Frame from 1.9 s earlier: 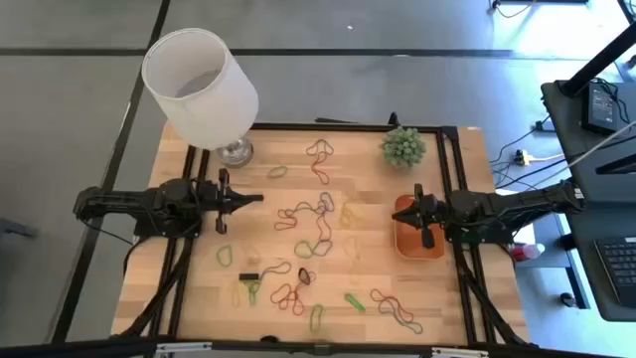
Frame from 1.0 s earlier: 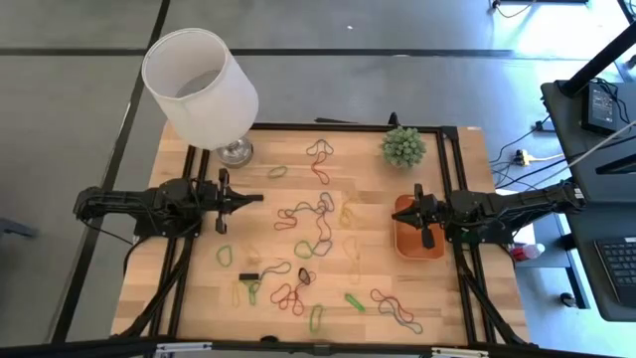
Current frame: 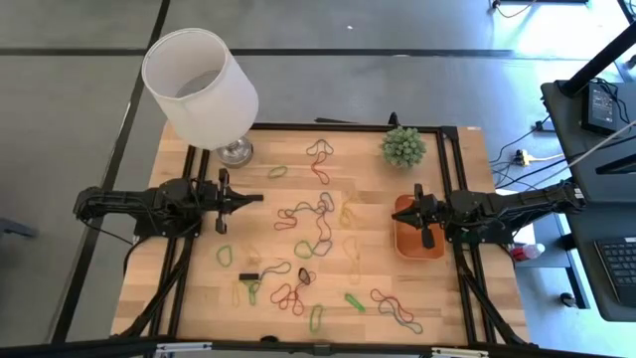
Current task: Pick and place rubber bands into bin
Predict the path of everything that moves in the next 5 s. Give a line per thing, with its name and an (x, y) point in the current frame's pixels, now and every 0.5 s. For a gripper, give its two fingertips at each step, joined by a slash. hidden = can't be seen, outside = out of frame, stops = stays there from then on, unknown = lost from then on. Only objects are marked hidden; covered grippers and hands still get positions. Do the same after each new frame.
robot's left gripper: (254, 200)/(254, 201) (254, 200)/(254, 201) (254, 200)/(254, 201) (254, 198)/(254, 199) (258, 196)/(258, 196) (270, 202)/(270, 202) (270, 202)/(270, 202) (271, 199)/(272, 205) (276, 211)/(276, 221) (282, 207)/(282, 216) (282, 216)/(282, 216)

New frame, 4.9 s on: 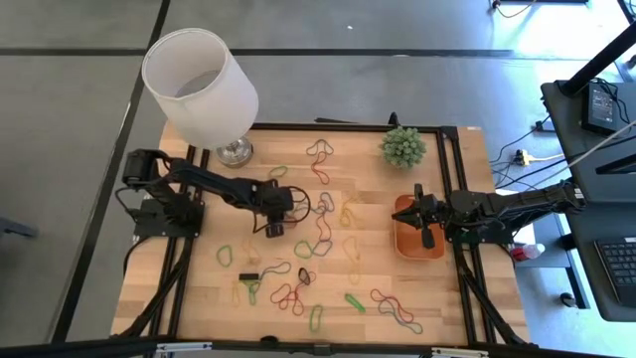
red rubber band: (285, 220) (291, 218) (297, 215) (300, 208) (305, 201) (318, 198) (326, 198) (328, 198) (329, 197) (338, 198) (376, 206)
robot's left gripper: (283, 214)/(283, 217) (286, 211)/(286, 211) (290, 208)/(290, 208) (293, 208)/(293, 208) (299, 192)/(299, 192) (322, 186)/(322, 186) (334, 191)/(334, 191) (336, 182)/(336, 182) (336, 183)/(336, 183) (336, 174)/(337, 182) (319, 184)/(319, 191)
robot's right gripper: (392, 218)/(392, 217) (392, 218)/(392, 217) (392, 218)/(392, 217) (393, 215)/(392, 214) (368, 196)/(368, 196) (334, 197)/(336, 190) (335, 194)/(339, 183) (334, 198)/(336, 190) (335, 193)/(336, 190) (339, 187)/(339, 187) (392, 184)/(392, 183)

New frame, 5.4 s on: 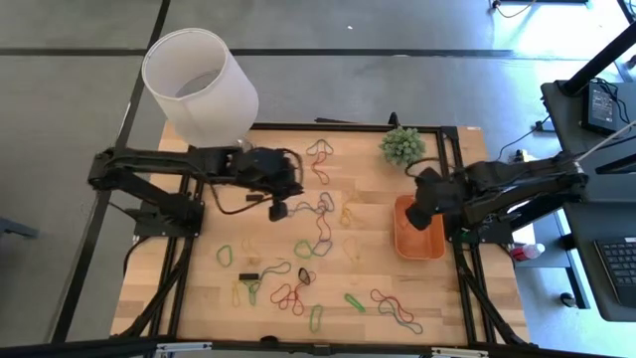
red rubber band: (407, 213) (415, 226) stops
robot's left gripper: (302, 189)/(302, 192) (281, 187)/(281, 187) (277, 190)/(277, 190) (277, 189)/(277, 189) (277, 188)/(277, 189) (279, 187)/(279, 188) (280, 187)/(280, 187) (279, 187)/(280, 187) (276, 190)/(276, 190) stops
robot's right gripper: (419, 208)/(419, 208) (415, 226)/(416, 225) (414, 228)/(420, 226) (409, 236)/(418, 232) (414, 231)/(423, 227) (415, 229)/(416, 228) (386, 221)/(389, 218) (349, 197)/(349, 197) (343, 200)/(350, 197) (338, 207)/(347, 205) (340, 208)/(344, 207)

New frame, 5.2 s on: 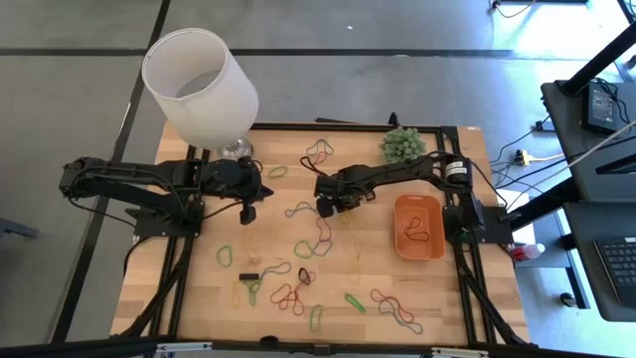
yellow rubber band: (348, 208) (350, 201) (388, 208) (405, 220) (412, 230) stops
robot's left gripper: (273, 193)/(273, 194) (274, 193)/(274, 193) (276, 196)/(276, 197) (278, 203)/(278, 203) (277, 205)/(277, 205) (277, 204)/(277, 204) (278, 204)/(278, 204) (289, 201)/(289, 201) (265, 192)/(268, 199) (258, 193)/(259, 200) (262, 200)/(262, 201)
robot's right gripper: (342, 207)/(343, 207) (346, 196)/(346, 195) (389, 200)/(389, 200) (415, 227)/(415, 227) (413, 231)/(416, 230) (410, 231)/(418, 228) (408, 217)/(414, 211) (414, 194)/(416, 189) (404, 190)/(407, 186) (392, 193)/(395, 189) (386, 191)/(390, 187)

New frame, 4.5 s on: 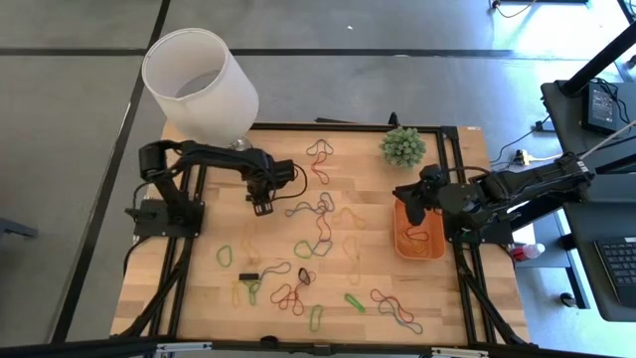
wide black band: (254, 198) (257, 199) hidden (347, 167) (348, 172) (348, 174) (361, 173) (381, 170) hidden hidden hidden
robot's left gripper: (258, 193)/(259, 200) (262, 200)/(262, 201) (320, 176)/(320, 176) (349, 169)/(349, 169) (350, 173)/(350, 173) (350, 173)/(350, 174) (347, 166)/(348, 174) (305, 158)/(306, 164) (289, 171)/(289, 174) (288, 180)/(289, 181) (290, 179)/(290, 180)
robot's right gripper: (392, 193)/(395, 189) (386, 191)/(390, 187) (366, 191)/(371, 185) (343, 186)/(350, 173) (341, 180)/(346, 170) (343, 176)/(344, 175) (344, 175)/(344, 175) (366, 170)/(366, 170) (418, 207)/(418, 207) (416, 231)/(417, 231) (413, 232)/(420, 228)

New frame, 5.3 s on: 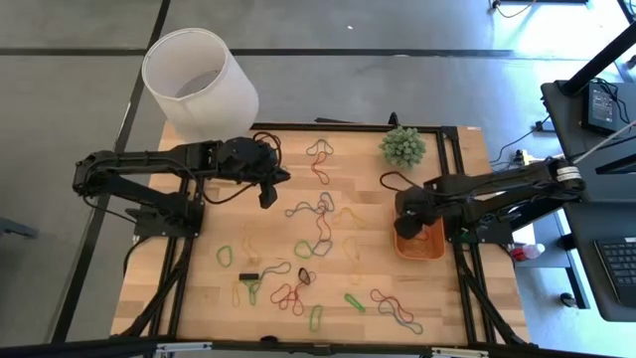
robot's left gripper: (290, 176)/(290, 178) (290, 177)/(291, 184) (280, 187)/(281, 194) (268, 183)/(269, 190) (268, 185)/(269, 191) (268, 186)/(269, 192) (267, 187)/(267, 193) (267, 186)/(267, 193) (271, 181)/(272, 188) (280, 199)/(281, 206) (285, 200)/(286, 206)
robot's right gripper: (409, 228)/(418, 223) (375, 208)/(379, 201) (331, 208)/(336, 201) (318, 206)/(324, 201) (323, 206)/(325, 205) (331, 203)/(333, 202) (331, 205)/(336, 203) (338, 191)/(338, 191) (388, 191)/(388, 191) (419, 224)/(419, 224) (424, 229)/(426, 228)

